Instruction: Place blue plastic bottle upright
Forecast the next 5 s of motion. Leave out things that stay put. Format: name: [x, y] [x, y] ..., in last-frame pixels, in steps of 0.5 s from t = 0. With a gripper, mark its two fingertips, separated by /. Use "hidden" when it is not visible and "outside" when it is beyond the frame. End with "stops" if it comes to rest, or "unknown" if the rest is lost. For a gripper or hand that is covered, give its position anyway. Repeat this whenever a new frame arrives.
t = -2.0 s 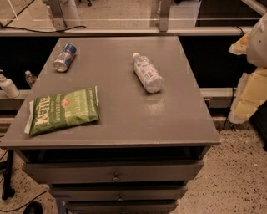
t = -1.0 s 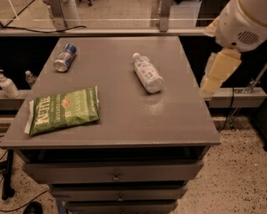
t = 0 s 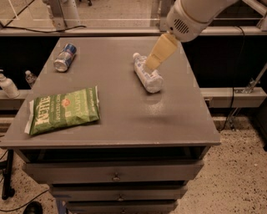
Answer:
clear plastic bottle with blue label: [148, 73] [148, 73] [148, 73] [148, 73] [148, 73] [148, 73] [148, 73] [148, 73] [148, 73] [148, 72] [149, 67]
robot gripper with yellow fingers: [147, 70]/[168, 26] [146, 68]/[169, 25] [138, 64]/[162, 24] [128, 61]/[156, 27] [123, 64]/[159, 34] [119, 66]/[161, 42] [118, 71]/[161, 50] [122, 75]/[161, 55] [126, 75]/[160, 58] [134, 71]/[153, 61] [136, 63]/[152, 55]

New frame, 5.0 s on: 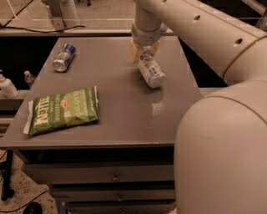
clear plastic bottle with blue label: [149, 67] [147, 58] [146, 54] [147, 47] [148, 42] [151, 41] [151, 38] [158, 40] [164, 42] [169, 45] [171, 47]
robot gripper with yellow fingers: [136, 63]/[152, 55] [133, 51]/[149, 46] [132, 46]/[147, 39] [135, 40]/[146, 33] [135, 37]/[146, 30] [140, 36]/[150, 28] [141, 36]/[150, 25] [149, 39]/[158, 26] [156, 42]/[165, 29] [162, 45]/[169, 32] [164, 47]/[171, 35]

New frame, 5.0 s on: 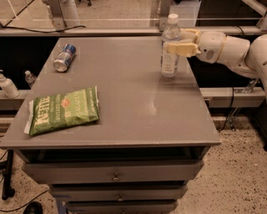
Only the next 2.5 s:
robot gripper with yellow fingers: [164, 47]/[171, 35] [166, 48]/[173, 37] [167, 49]/[174, 38] [168, 55]/[178, 35] [176, 51]/[191, 22] [188, 43]/[209, 6]

